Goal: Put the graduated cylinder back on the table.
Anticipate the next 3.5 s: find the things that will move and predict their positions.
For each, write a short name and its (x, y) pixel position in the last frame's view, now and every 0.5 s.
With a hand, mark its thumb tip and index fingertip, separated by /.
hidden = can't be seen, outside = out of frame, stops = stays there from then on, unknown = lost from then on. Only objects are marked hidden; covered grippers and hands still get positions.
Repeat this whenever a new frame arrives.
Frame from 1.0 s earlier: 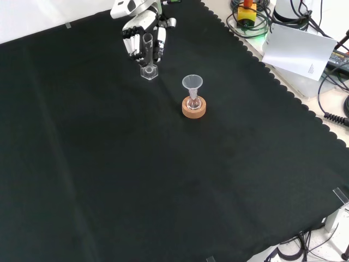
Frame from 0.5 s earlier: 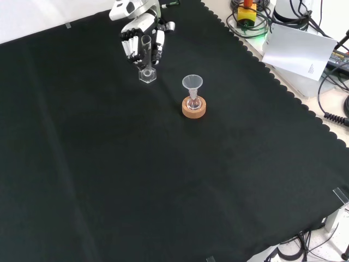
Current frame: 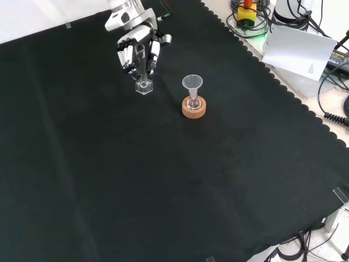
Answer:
clear graduated cylinder: (142, 69) (135, 78) (132, 80) (131, 82) (131, 84) (131, 85) (129, 85) (127, 85)
white five-fingered robot hand: (149, 73)/(136, 75) (143, 81)/(130, 84) (138, 84)/(126, 86) (138, 86)/(125, 88) (139, 87)/(125, 90) (142, 88)/(124, 91) (143, 85)/(114, 89) (141, 73)/(103, 74)

